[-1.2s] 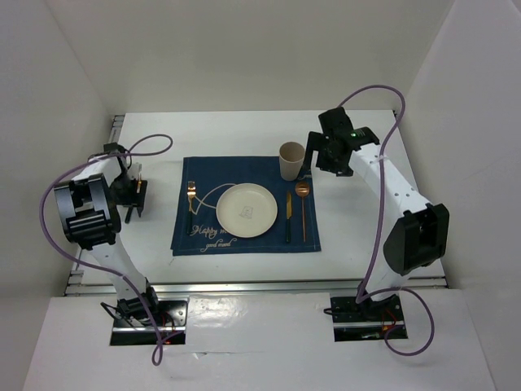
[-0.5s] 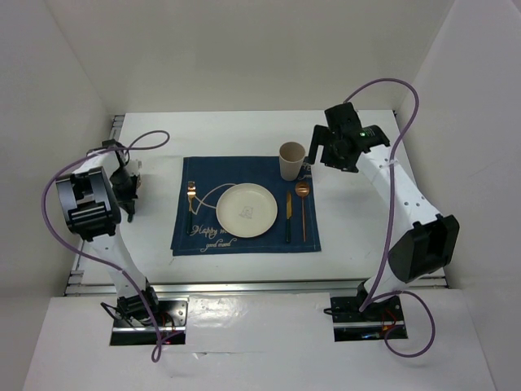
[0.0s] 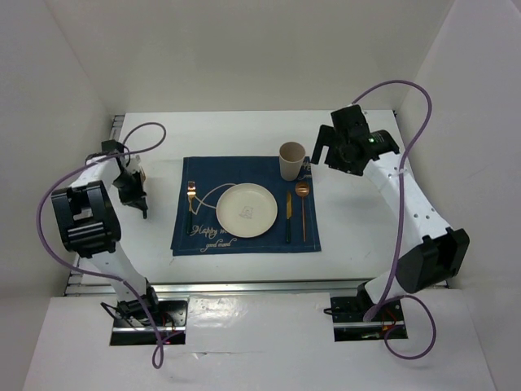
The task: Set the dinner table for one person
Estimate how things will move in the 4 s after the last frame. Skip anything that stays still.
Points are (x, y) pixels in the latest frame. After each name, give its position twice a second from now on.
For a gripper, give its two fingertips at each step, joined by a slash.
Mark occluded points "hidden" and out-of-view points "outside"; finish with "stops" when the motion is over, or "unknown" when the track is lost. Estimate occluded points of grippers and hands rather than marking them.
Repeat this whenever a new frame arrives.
gold fork with dark handle: (143, 193) (167, 199) (190, 205) (204, 209) stops
robot's left gripper: (146, 208)/(146, 208) (190, 216)/(190, 216) (202, 226)/(202, 226) (203, 224)/(203, 224) (195, 224)/(211, 224) (175, 189)/(193, 189) (82, 215)/(110, 210) (89, 246)/(118, 246) (94, 256)/(124, 255)
robot's right gripper: (317, 162)/(345, 170) (320, 175)/(348, 184) (325, 183)/(354, 192) (327, 184)/(356, 192) (327, 185)/(356, 192) (326, 199)/(355, 208) (328, 221)/(354, 234) (332, 232)/(357, 243) (334, 238)/(360, 247)

